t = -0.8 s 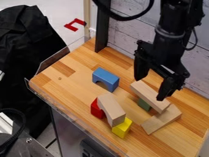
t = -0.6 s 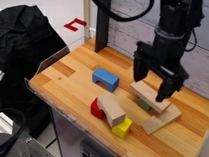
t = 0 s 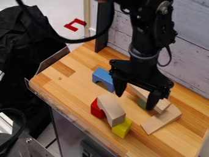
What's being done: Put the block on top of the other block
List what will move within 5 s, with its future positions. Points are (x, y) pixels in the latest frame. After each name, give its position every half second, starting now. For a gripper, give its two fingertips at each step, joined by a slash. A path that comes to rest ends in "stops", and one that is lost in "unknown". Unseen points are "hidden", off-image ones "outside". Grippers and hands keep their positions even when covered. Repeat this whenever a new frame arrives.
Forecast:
natural wood arch block: (111, 109) (111, 109) (111, 109) (111, 109) (111, 109) (111, 109) (111, 109) (111, 110) (119, 96) (141, 78) (152, 81)
black robot gripper: (119, 96)/(149, 109) (115, 104)/(146, 109) (111, 112)/(141, 108) (106, 113)/(135, 105) (101, 111)/(129, 102) (101, 115)/(128, 106) (101, 121)/(128, 111) (103, 120)/(124, 112) (112, 105)/(131, 97) (134, 87)/(154, 79) (146, 89)/(165, 81)

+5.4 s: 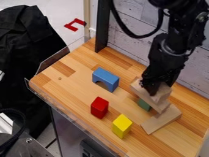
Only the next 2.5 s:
natural wood arch block: (157, 88) (157, 91) (157, 95) (156, 95) (155, 91) (155, 93)
black robot gripper: (153, 95)/(169, 87) (154, 99)/(169, 90) (154, 103)/(169, 93) (153, 104)/(168, 94) (152, 100)/(166, 89) (153, 103)/(167, 91)

